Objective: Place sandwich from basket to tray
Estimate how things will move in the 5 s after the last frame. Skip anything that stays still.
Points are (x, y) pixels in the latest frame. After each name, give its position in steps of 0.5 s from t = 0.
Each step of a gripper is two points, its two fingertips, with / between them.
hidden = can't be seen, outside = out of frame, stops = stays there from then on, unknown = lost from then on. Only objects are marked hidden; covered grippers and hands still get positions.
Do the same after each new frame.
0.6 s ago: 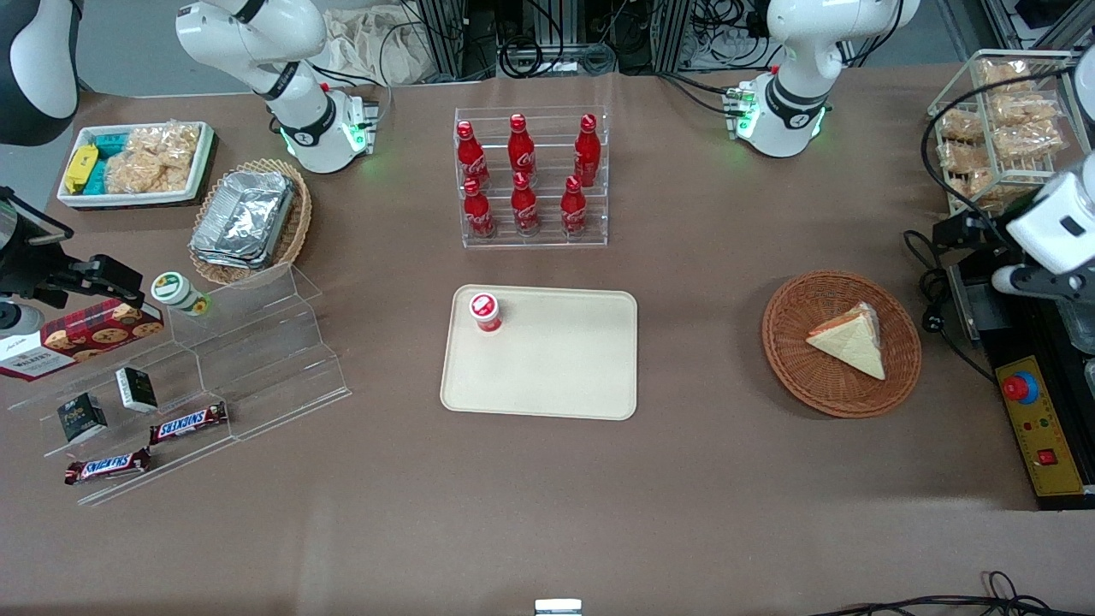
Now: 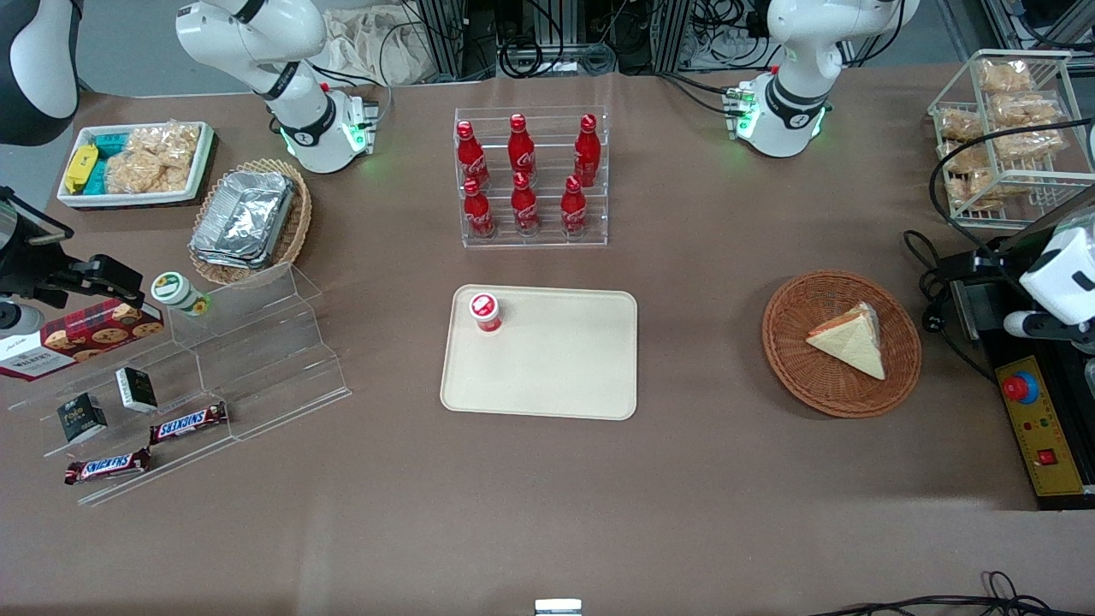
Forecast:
triangular sandwich: (852, 341) (852, 341) (852, 341) (852, 341) (852, 341) (854, 343) (859, 349) (841, 337) (702, 327) (617, 344) (611, 346)
gripper: (940, 279)/(1005, 282) (903, 327)/(951, 306) (873, 342)/(905, 311) (858, 336)/(889, 306) (850, 345)/(879, 315) (853, 347)/(864, 332) (866, 353)/(872, 344) (854, 335)/(861, 330) (694, 326)/(703, 324) (623, 331)/(631, 330) (609, 335)/(633, 333)

